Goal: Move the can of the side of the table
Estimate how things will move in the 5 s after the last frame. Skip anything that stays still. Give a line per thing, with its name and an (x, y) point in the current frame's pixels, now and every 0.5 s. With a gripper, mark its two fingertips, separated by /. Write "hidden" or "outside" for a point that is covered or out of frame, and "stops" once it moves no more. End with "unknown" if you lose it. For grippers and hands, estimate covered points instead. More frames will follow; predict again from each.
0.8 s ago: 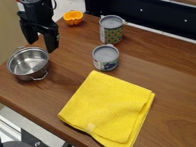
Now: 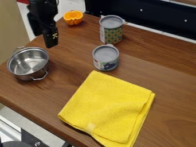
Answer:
short tuna can: (106, 58) (106, 58) (106, 58) (106, 58) (106, 58) (110, 56) (119, 57) (130, 59) (145, 62) (159, 65) (168, 67)
black robot gripper: (38, 35)/(51, 47) (54, 36)/(57, 49) (70, 37)/(63, 52) (84, 41)/(79, 57) (90, 47)/(85, 63) (98, 46)/(93, 62) (107, 48)/(103, 64) (116, 53)/(113, 69) (127, 56)/(125, 72) (138, 59)/(137, 76) (143, 59)/(141, 75)

